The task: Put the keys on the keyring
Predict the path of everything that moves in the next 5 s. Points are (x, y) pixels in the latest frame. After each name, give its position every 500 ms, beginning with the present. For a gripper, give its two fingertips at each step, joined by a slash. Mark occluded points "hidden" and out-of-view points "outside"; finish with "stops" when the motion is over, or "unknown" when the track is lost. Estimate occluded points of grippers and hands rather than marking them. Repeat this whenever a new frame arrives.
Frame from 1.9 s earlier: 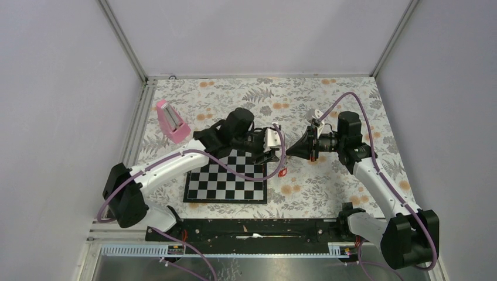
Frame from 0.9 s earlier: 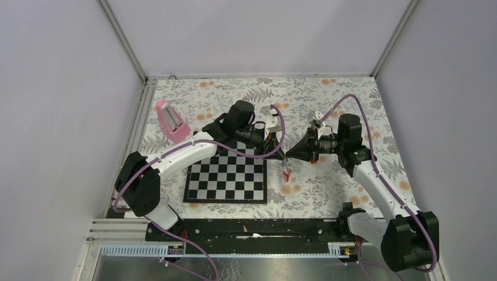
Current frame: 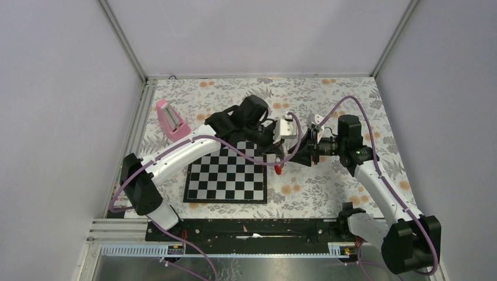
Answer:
robot's right gripper: (287, 158)/(288, 152) (286, 159)/(286, 151) (284, 157)/(284, 157) (283, 153)/(283, 153) stops

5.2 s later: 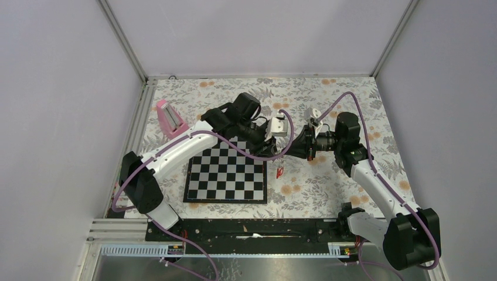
robot's left gripper: (276, 152)/(276, 157) (277, 156)/(277, 156) (279, 157)/(279, 160) (280, 151)/(279, 159) (280, 153)/(280, 157) (280, 156)/(280, 156) (277, 152)/(277, 152) (277, 157)/(277, 157) (279, 158)/(279, 158) (280, 154)/(280, 158) (272, 139)/(272, 149)

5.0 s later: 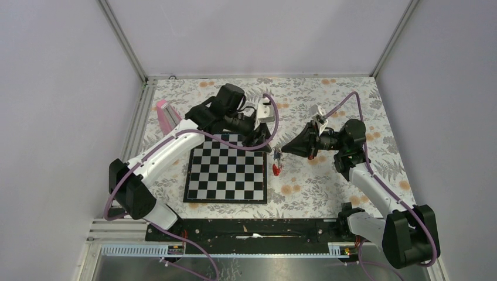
key with red tag: (276, 168) (276, 168) (283, 168) (282, 168) (281, 169) (281, 169) (282, 169) (286, 171) (285, 168) stops
key with blue tag: (276, 156) (278, 154) (281, 145) (280, 145) hidden hidden hidden (277, 157) hidden (280, 153) (278, 157)
robot's left gripper: (272, 139)/(272, 150) (278, 148)/(277, 151) (280, 153)/(280, 153) (280, 148)/(279, 156) (279, 146)/(278, 154) (281, 152)/(281, 156) (280, 152)/(280, 152) (280, 154)/(280, 154) (280, 154)/(280, 154) (281, 149)/(281, 155) (276, 146)/(276, 153)

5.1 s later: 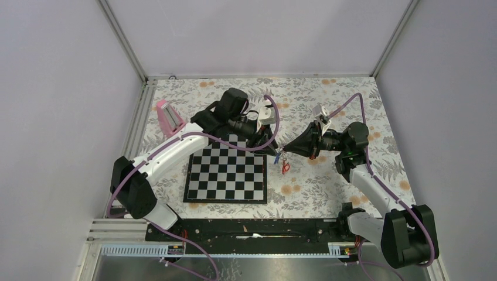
key with red tag: (286, 166) (283, 168) (282, 169) (280, 169) (282, 168) (279, 170) (275, 169) (279, 172) (281, 175) (283, 172) (283, 168)
robot's left gripper: (278, 147)/(277, 153) (282, 147)/(281, 152) (282, 149)/(281, 154) (282, 151)/(282, 153) (280, 153)/(280, 153) (278, 153)/(278, 153) (275, 157)/(275, 157) (279, 158)/(279, 158) (279, 158)/(279, 158) (273, 149)/(273, 159) (277, 143)/(276, 156)

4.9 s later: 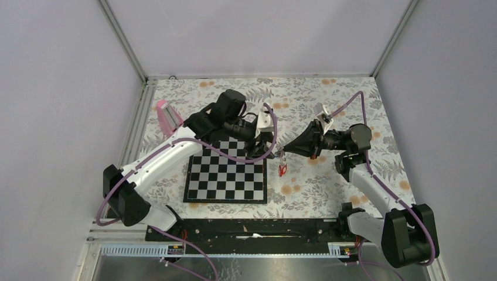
key with red tag: (283, 168) (282, 168) (282, 168) (281, 168) (282, 168) (283, 168) (278, 167) (274, 181) (270, 194) hidden hidden
metal keyring with red handle: (282, 159) (281, 159) (282, 160) (282, 160) (282, 160) (283, 160) (279, 160) (281, 176) (283, 190) (285, 187) (287, 184)
robot's left gripper: (276, 143)/(275, 156) (279, 146)/(279, 150) (280, 150)/(280, 151) (281, 148)/(280, 156) (281, 148)/(280, 155) (282, 150)/(282, 153) (279, 149)/(279, 149) (278, 154)/(278, 154) (264, 169)/(263, 170) (266, 190)/(261, 198) (279, 204)/(271, 212)
robot's right gripper: (283, 147)/(283, 147) (283, 147)/(283, 147) (284, 147)/(284, 147) (284, 147)/(284, 147) (284, 147)/(284, 147) (284, 147)/(284, 147) (285, 153)/(285, 146) (285, 156)/(285, 146) (287, 154)/(287, 145) (295, 166)/(296, 156) (300, 165)/(302, 156)

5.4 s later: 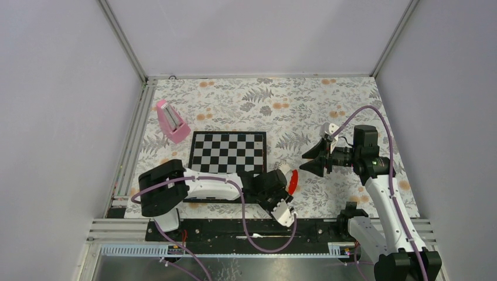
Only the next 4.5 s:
key with red tag: hidden hidden (273, 189) (274, 191) (275, 191) (279, 187) (291, 176) (294, 175) (297, 175) (299, 175)
metal keyring with red handle: (289, 181) (291, 178) (289, 182) (289, 182) (290, 182) (290, 178) (289, 169) (293, 168) stops
robot's left gripper: (281, 194)/(274, 203) (285, 181)/(280, 193) (280, 172)/(278, 181) (276, 183)/(276, 188) (276, 184)/(276, 187) (275, 181)/(275, 181) (281, 169)/(281, 169) (291, 160)/(291, 160) (290, 164)/(290, 164) (290, 164)/(290, 164)
robot's right gripper: (300, 166)/(302, 156) (301, 166)/(303, 156) (301, 166)/(303, 156) (301, 167)/(303, 156) (302, 166)/(305, 155) (302, 166)/(305, 155) (301, 164)/(305, 153) (299, 163)/(300, 152) (293, 162)/(294, 153) (291, 162)/(292, 157)

